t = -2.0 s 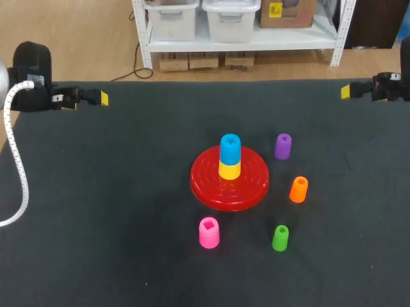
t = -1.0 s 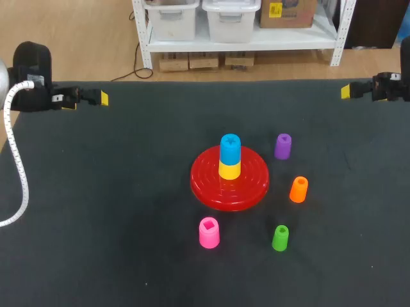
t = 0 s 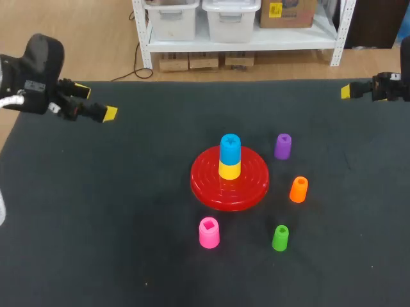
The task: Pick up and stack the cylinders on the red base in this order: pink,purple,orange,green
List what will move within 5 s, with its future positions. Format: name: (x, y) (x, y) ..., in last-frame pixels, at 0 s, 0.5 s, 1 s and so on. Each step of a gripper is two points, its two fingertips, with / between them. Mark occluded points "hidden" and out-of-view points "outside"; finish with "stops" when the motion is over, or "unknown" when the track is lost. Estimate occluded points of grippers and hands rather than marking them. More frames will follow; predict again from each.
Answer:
robot's left gripper: (89, 95)/(112, 114) (95, 101)/(100, 135) (103, 106)/(96, 143) (106, 121)/(100, 157) (110, 112)/(104, 146) stops
robot's right gripper: (344, 95)/(373, 97) (344, 95)/(373, 97) (344, 95)/(373, 97) (344, 95)/(373, 97) (344, 95)/(373, 97) (344, 95)/(373, 97) (339, 96)/(368, 97) (282, 121)/(308, 105) (236, 176)/(252, 145) (224, 224)/(229, 185) (214, 250)/(215, 210)

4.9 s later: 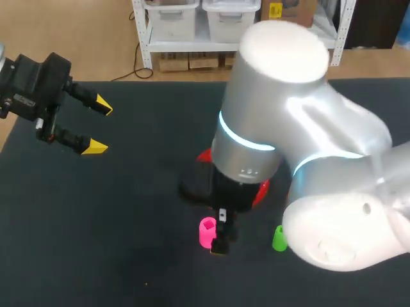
pink cylinder: (209, 233) (209, 233) (209, 233) (209, 233) (209, 233) (210, 233) (210, 229) (211, 216) (211, 202) (217, 178) (224, 152)
robot's right gripper: (217, 248)/(218, 208) (211, 252)/(212, 212) (211, 252)/(212, 212) (212, 251)/(212, 211) (208, 244)/(208, 207) (210, 236)/(210, 220) (210, 233)/(210, 217) (210, 227)/(210, 212) (212, 209)/(212, 194) (223, 157)/(224, 142) (235, 132)/(239, 119)

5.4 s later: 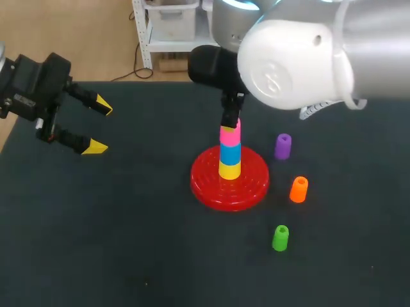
robot's right gripper: (230, 129)/(234, 116) (227, 128)/(230, 115) (230, 131)/(234, 118) (231, 135)/(235, 123) (225, 137)/(232, 116) (253, 131)/(271, 99) (288, 138)/(315, 112) (284, 148)/(314, 129) (275, 145)/(304, 128) (273, 143)/(300, 125) (273, 143)/(300, 125)

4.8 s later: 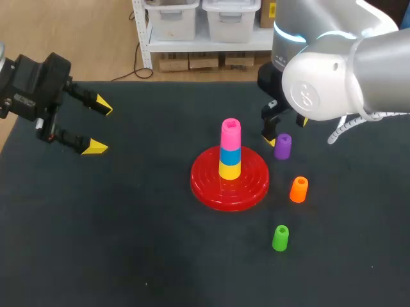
purple cylinder: (283, 146) (283, 146) (283, 146) (283, 146) (283, 147) (282, 144) (279, 122) (269, 110) (253, 106) (238, 107) (235, 112)
robot's right gripper: (273, 143)/(300, 125) (277, 141)/(305, 124) (273, 145)/(297, 130) (278, 145)/(292, 136) (278, 144)/(291, 137) (280, 143)/(290, 138) (281, 118)/(292, 111) (267, 88)/(278, 81) (248, 92)/(259, 84) (235, 104)/(245, 95) (230, 109)/(240, 100)

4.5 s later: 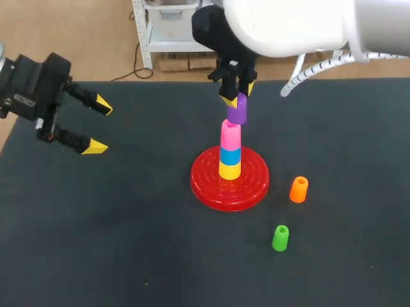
purple cylinder: (237, 108) (235, 112) (232, 116) stops
robot's right gripper: (234, 104)/(244, 95) (230, 109)/(240, 100) (230, 113)/(239, 104) (230, 116)/(240, 107) (229, 117)/(239, 107) (239, 105)/(268, 80) (286, 145)/(309, 119) (290, 180)/(310, 154) (292, 190)/(311, 165) (297, 190)/(308, 175) (300, 184)/(305, 176)

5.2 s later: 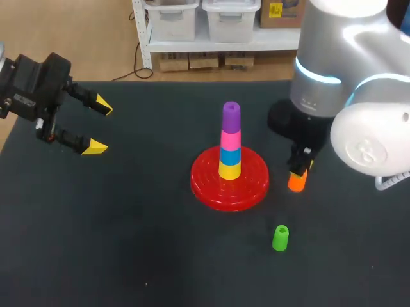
orange cylinder: (298, 178) (300, 147) (280, 107) (259, 91) (239, 91) (231, 92) (231, 95) (232, 99) stops
robot's right gripper: (299, 177)/(305, 169) (300, 145)/(307, 137) (280, 99)/(288, 91) (256, 79)/(265, 71) (233, 85)/(242, 77) (229, 87)/(237, 79) (231, 91)/(239, 83) (230, 95)/(239, 87) (229, 95)/(239, 86) (243, 127)/(268, 98) (269, 167)/(292, 136)

